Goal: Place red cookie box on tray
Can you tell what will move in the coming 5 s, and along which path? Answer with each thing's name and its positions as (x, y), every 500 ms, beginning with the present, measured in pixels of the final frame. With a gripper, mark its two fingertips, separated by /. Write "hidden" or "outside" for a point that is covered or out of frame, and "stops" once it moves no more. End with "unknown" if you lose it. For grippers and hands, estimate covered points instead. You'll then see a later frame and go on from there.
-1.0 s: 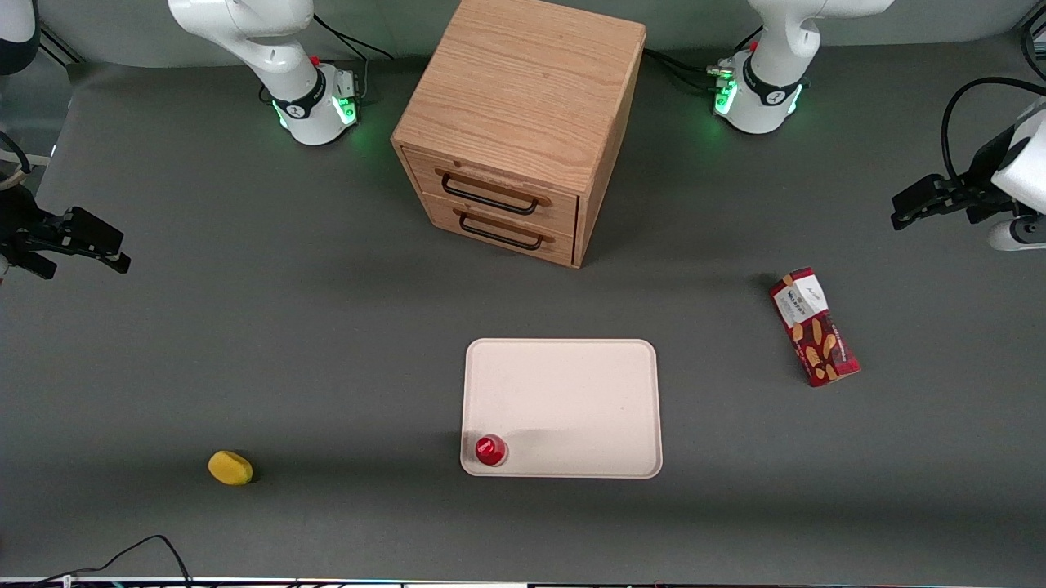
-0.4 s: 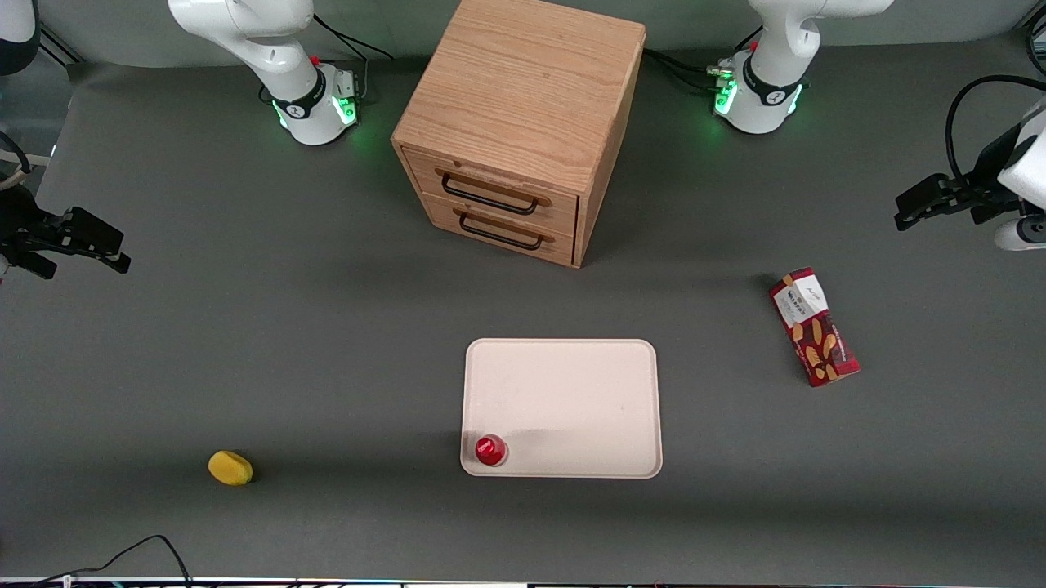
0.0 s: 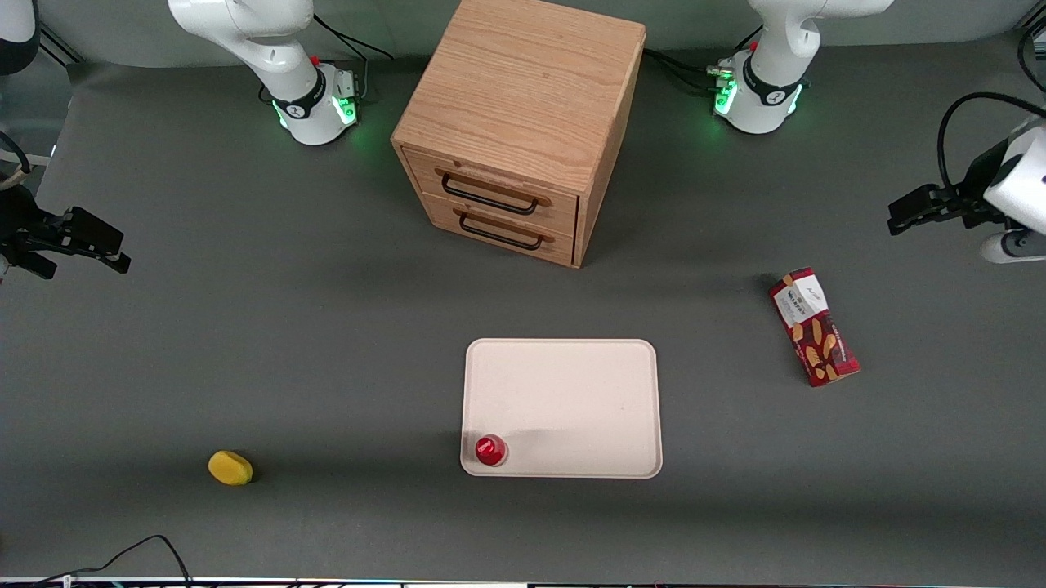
red cookie box: (816, 327) (816, 327) (816, 327) (816, 327) (814, 327) (843, 304) (850, 269) (713, 316) (651, 370) (638, 398) (634, 399)
gripper: (893, 229)/(962, 223) (858, 263)/(918, 257) (824, 302)/(875, 297) (801, 325)/(846, 320) (811, 331)/(822, 330) (841, 312)/(844, 311) (864, 265)/(867, 265) (711, 321)/(714, 320) (649, 375)/(651, 375) (639, 403)/(641, 402) (630, 403)/(632, 403)

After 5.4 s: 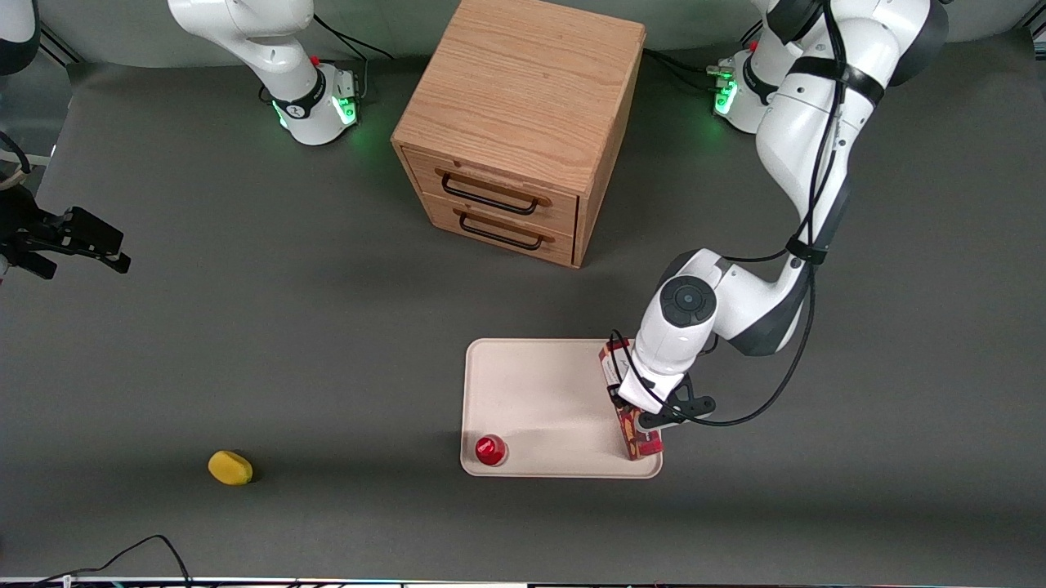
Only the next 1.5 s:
gripper: (628, 408)/(647, 403) (637, 384)/(686, 369) (758, 319)/(823, 312) (875, 248)/(945, 244)

